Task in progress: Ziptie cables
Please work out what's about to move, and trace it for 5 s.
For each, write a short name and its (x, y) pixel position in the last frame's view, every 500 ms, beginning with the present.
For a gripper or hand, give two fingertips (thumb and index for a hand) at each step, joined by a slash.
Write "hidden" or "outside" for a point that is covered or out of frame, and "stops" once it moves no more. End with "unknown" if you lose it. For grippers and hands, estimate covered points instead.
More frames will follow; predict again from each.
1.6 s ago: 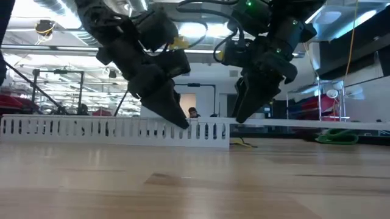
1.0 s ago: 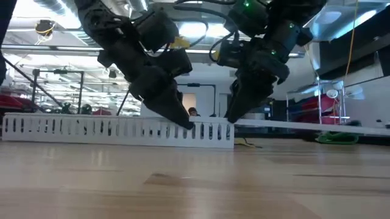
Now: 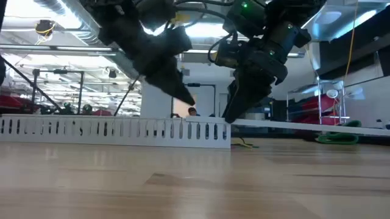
white slotted cable duct: (112, 131) (111, 131) (109, 131) (111, 131) (111, 131) (110, 131) (116, 127) (120, 130) (121, 131) (120, 131) (126, 131)
long white duct cover: (299, 127) (297, 125) (294, 123) (292, 121) (292, 121) (291, 121) (289, 114) (283, 120) (282, 122) (282, 122) (278, 121)
black cable bundle with zip ties: (108, 134) (106, 134) (105, 134) (106, 133) (106, 133) (105, 133) (112, 130) (116, 132) (116, 133) (116, 133) (122, 134)
left gripper: (194, 105)/(192, 102) (193, 110)/(191, 108) (192, 116)/(191, 114) (178, 100)/(179, 97) (168, 114)/(171, 111) (170, 138)/(172, 123) (180, 138)/(176, 120) (181, 128)/(183, 117) (136, 118)/(150, 118) (144, 136)/(148, 121) (150, 136)/(151, 122)
right gripper: (229, 123)/(223, 118) (225, 123)/(220, 118) (222, 122)/(218, 117) (218, 121)/(214, 116) (218, 121)/(214, 116) (218, 121)/(214, 116) (202, 114)/(199, 110) (201, 118)/(198, 114) (202, 119)/(199, 116) (202, 119)/(199, 116) (195, 118)/(192, 113)

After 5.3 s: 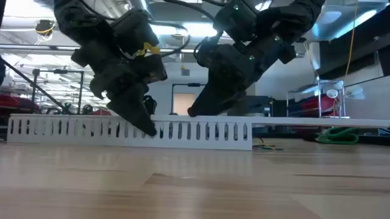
white slotted cable duct: (130, 131) (129, 131) (127, 131) (139, 130) (148, 129) (148, 128) (151, 131) (144, 130) (142, 130) stops
long white duct cover: (275, 121) (274, 121) (274, 121) (272, 120) (271, 119) (272, 118) (274, 120) (274, 120) (271, 120) (268, 120) (265, 120)
black cable bundle with zip ties: (126, 134) (124, 134) (123, 134) (133, 133) (140, 132) (139, 131) (141, 134) (134, 133) (131, 133) stops
left gripper: (154, 136)/(152, 122) (135, 108)/(136, 102) (120, 131)/(130, 118) (137, 132)/(140, 119) (145, 129)/(147, 118) (146, 127)/(149, 117) (151, 130)/(154, 121) (152, 128)/(154, 119) (140, 123)/(146, 117) (125, 118)/(136, 114) (141, 132)/(143, 120)
right gripper: (191, 117)/(188, 112) (191, 117)/(188, 112) (191, 117)/(188, 112) (185, 115)/(182, 112) (187, 111)/(184, 105) (194, 109)/(192, 100) (189, 117)/(186, 113) (192, 119)/(189, 115) (192, 120)/(188, 115) (191, 119)/(188, 115) (187, 119)/(184, 115)

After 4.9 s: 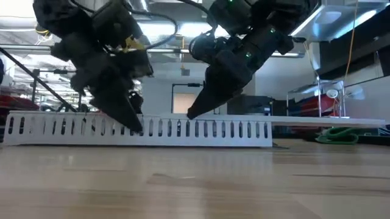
white slotted cable duct: (138, 130) (146, 129) (143, 131) (141, 131) (141, 131) (140, 131) (158, 131) (159, 131) (157, 131) (167, 132) (181, 132)
long white duct cover: (264, 120) (268, 119) (255, 121) (251, 121) (252, 121) (253, 121) (259, 120) (259, 120) (259, 120) (261, 120) (264, 119)
black cable bundle with zip ties: (127, 133) (134, 132) (130, 134) (129, 134) (129, 134) (128, 134) (144, 134) (144, 135) (143, 135) (151, 135) (162, 136)
left gripper: (140, 132)/(142, 119) (147, 134)/(145, 121) (144, 122)/(146, 115) (124, 110)/(127, 105) (121, 121)/(123, 112) (122, 137)/(125, 122) (137, 136)/(135, 120) (134, 118)/(136, 113) (103, 125)/(116, 116) (105, 129)/(118, 118) (117, 132)/(126, 118)
right gripper: (190, 119)/(187, 115) (174, 117)/(171, 113) (168, 115)/(165, 111) (181, 116)/(177, 112) (183, 116)/(180, 113) (182, 116)/(179, 113) (158, 114)/(155, 111) (186, 102)/(183, 99) (200, 113)/(196, 109) (198, 111)/(194, 108) (194, 105)/(190, 101)

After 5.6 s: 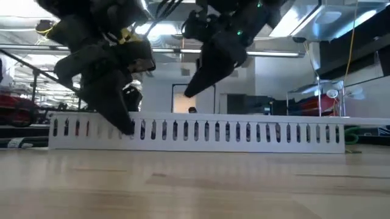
white slotted cable duct: (197, 133) (198, 133) (200, 133) (210, 133) (225, 130) (231, 118) (230, 128) stops
long white duct cover: (268, 119) (268, 119) (269, 119) (268, 119) (269, 115) (268, 105) (268, 115) (268, 119) stops
black cable bundle with zip ties: (175, 136) (176, 137) (179, 137) (188, 137) (203, 133) (216, 121) (217, 132) (218, 137) (220, 137) (220, 137) (218, 135)
left gripper: (130, 135)/(136, 118) (116, 130)/(126, 118) (107, 126)/(120, 118) (118, 129)/(124, 118) (121, 122)/(128, 111) (109, 100)/(122, 91) (129, 110)/(136, 106) (133, 116)/(138, 114) (126, 120)/(132, 117) (122, 123)/(129, 119) (124, 117)/(130, 114)
right gripper: (188, 97)/(185, 94) (205, 104)/(202, 101) (216, 111)/(213, 108) (201, 115)/(198, 113) (192, 111)/(188, 108) (217, 97)/(211, 93) (201, 97)/(197, 94) (192, 103)/(188, 99) (186, 111)/(183, 108) (184, 116)/(180, 113) (183, 116)/(179, 112)

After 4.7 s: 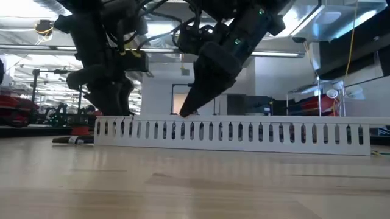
white slotted cable duct: (232, 134) (229, 130) (224, 131) (218, 131) (215, 132) stops
long white duct cover: (269, 120) (268, 118) (263, 119) (258, 119) (255, 120) stops
black cable bundle with zip ties: (221, 137) (217, 133) (209, 134) (200, 136) (194, 136) stops
left gripper: (121, 123)/(129, 120) (126, 113)/(130, 109) (122, 115)/(127, 112) (117, 118)/(123, 114) (111, 115)/(118, 113) (107, 102)/(115, 104) (123, 82)/(128, 82) (139, 62)/(142, 60) (143, 59)/(145, 57) (144, 62)/(147, 59) (127, 80)/(130, 77)

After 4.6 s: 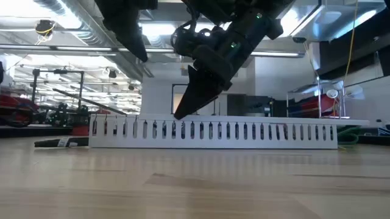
white slotted cable duct: (213, 132) (213, 132) (213, 132) (213, 132) (203, 132) (193, 131) (192, 129) (197, 129) (208, 132) (220, 133) (217, 133)
long white duct cover: (253, 120) (253, 120) (253, 120) (253, 120) (243, 120) (229, 120) (230, 119) (237, 119) (247, 120) (265, 120) (263, 120)
black cable bundle with zip ties: (193, 136) (193, 136) (193, 136) (193, 136) (180, 136) (167, 136) (167, 132) (173, 132) (189, 136) (208, 136) (205, 136)
left gripper: (144, 62)/(147, 60) (123, 84)/(126, 82) (101, 107)/(105, 104) (80, 129)/(85, 126) (83, 111)/(88, 108) (92, 96)/(97, 92) (109, 84)/(115, 81) (124, 79)/(129, 75) (130, 89)/(136, 85) (141, 81)/(149, 78) (132, 93)/(136, 90)
right gripper: (178, 120)/(174, 116) (177, 120)/(173, 116) (175, 120)/(172, 116) (174, 120)/(171, 116) (174, 119)/(170, 115) (173, 118)/(170, 114) (172, 115)/(169, 112) (172, 115)/(169, 112) (175, 120)/(171, 116) (174, 120)/(170, 116) (170, 120)/(166, 116)
human hand: outside outside outside outside outside outside outside outside outside (131, 106)/(138, 112) (198, 92)/(205, 99)

